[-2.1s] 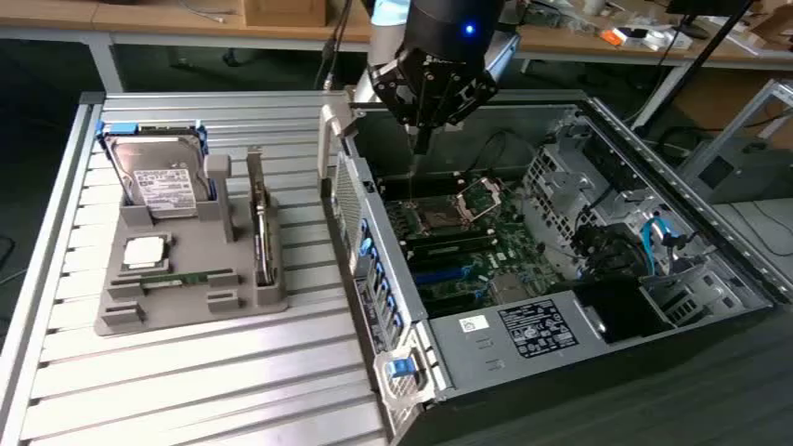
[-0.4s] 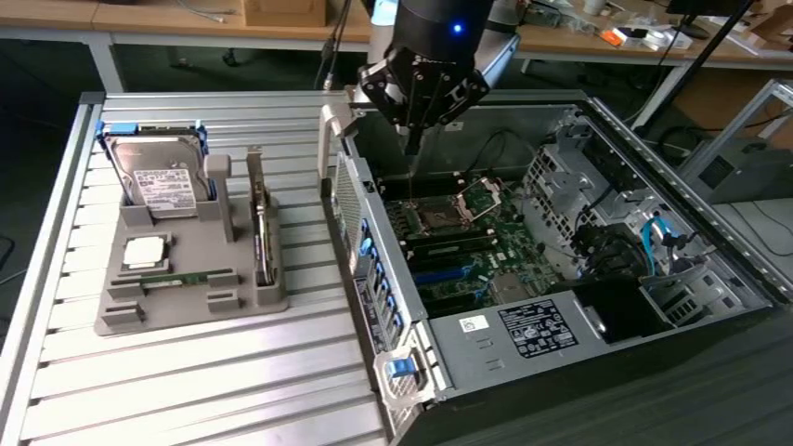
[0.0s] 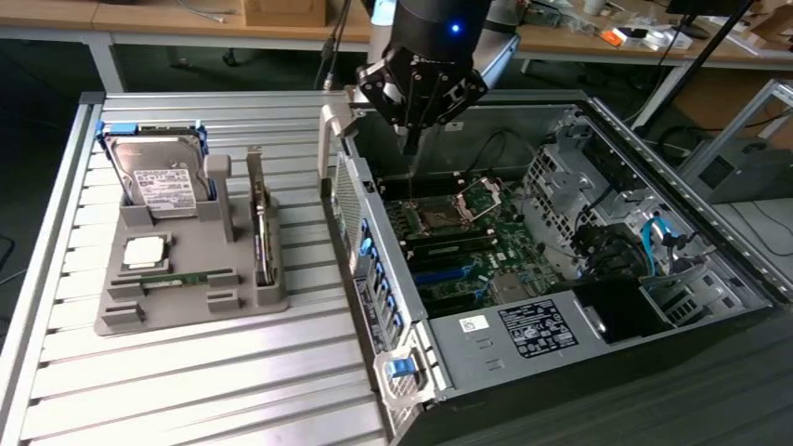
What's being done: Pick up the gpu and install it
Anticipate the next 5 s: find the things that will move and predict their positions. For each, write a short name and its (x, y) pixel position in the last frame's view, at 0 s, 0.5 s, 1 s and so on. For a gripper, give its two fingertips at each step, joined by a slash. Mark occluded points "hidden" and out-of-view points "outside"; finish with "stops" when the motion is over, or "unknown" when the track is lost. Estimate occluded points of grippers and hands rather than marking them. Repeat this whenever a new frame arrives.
gripper: (406, 147)/(406, 148) (404, 148)/(404, 148) (402, 148)/(402, 148) (400, 148)/(400, 148) (398, 148)/(398, 148) (396, 148)/(396, 148) (395, 148)/(394, 148) stops

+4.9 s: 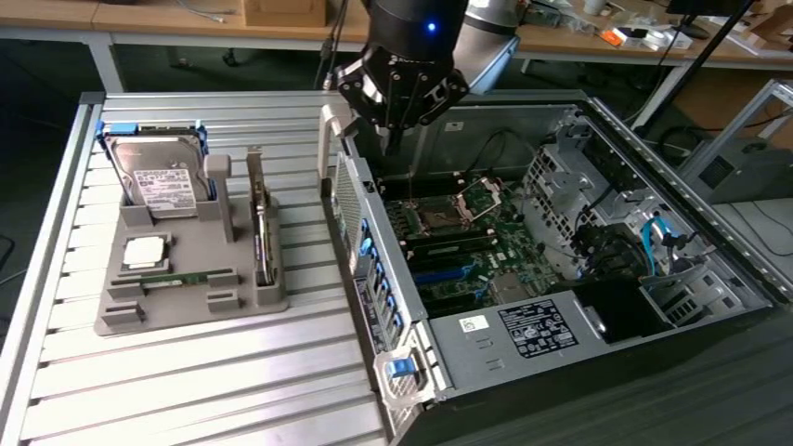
gripper: (389, 148)/(389, 148) (387, 149)/(387, 149) (385, 149)/(385, 149) (384, 149)/(383, 149) (382, 149)/(382, 149) (380, 149)/(379, 149) (378, 149)/(377, 149) (375, 149)/(375, 149) (373, 149)/(372, 149) stops

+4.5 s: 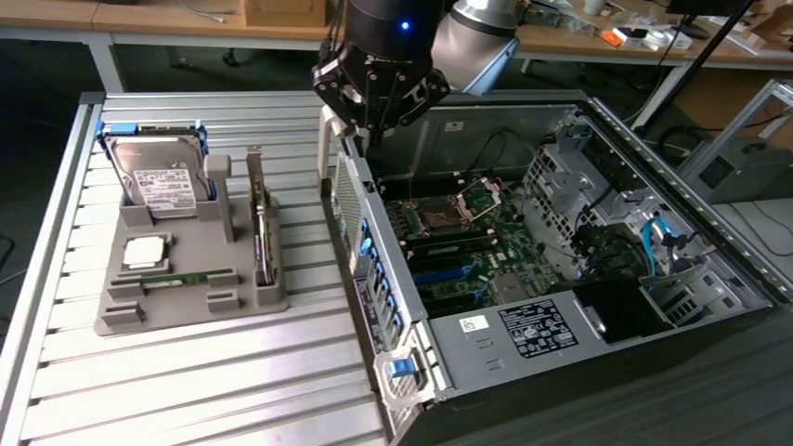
gripper: (371, 149)/(370, 149) (368, 150)/(367, 150) (365, 150)/(364, 150) (362, 150)/(361, 150) (359, 150)/(358, 150) (356, 150)/(356, 150) (354, 150)/(353, 150) (351, 151)/(350, 151) (347, 151)/(347, 151) (344, 151)/(343, 151) (339, 151)/(339, 151)

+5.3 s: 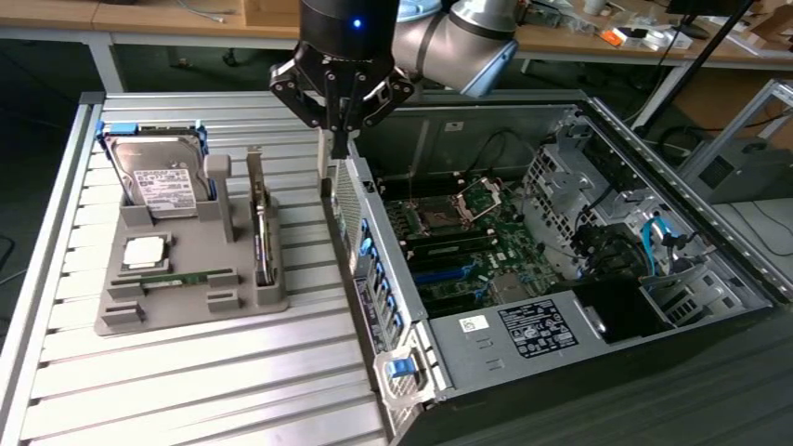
gripper: (338, 151)/(337, 151) (335, 151)/(334, 151) (331, 152)/(330, 152) (325, 152)/(325, 152) (321, 152)/(320, 152) (317, 152)/(316, 152) (312, 153)/(312, 153) (306, 153)/(306, 153) (301, 153)/(300, 153) (296, 154)/(295, 154) (290, 154)/(289, 154)

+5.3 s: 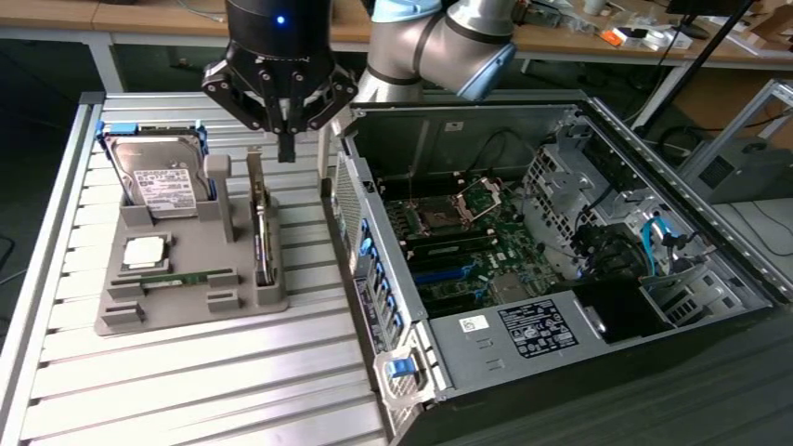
gripper: (287, 154)/(286, 154) (282, 154)/(281, 154) (276, 155)/(275, 155) (275, 155)/(274, 155) (275, 155)/(274, 155) (277, 155)/(273, 155) (291, 154)/(258, 155) (295, 153)/(254, 154) (294, 153)/(253, 154) (288, 154)/(248, 154) (287, 154)/(246, 155)

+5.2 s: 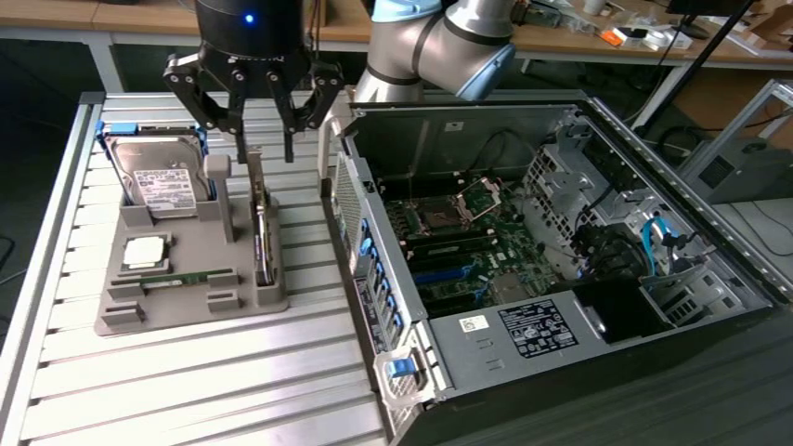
gripper: (286, 154)/(245, 155) (285, 154)/(244, 155) (282, 154)/(241, 155) (281, 155)/(239, 156) (280, 156)/(239, 157) (280, 159)/(240, 160) (281, 172)/(241, 174) (281, 174)/(241, 175) (281, 175)/(241, 177) stops

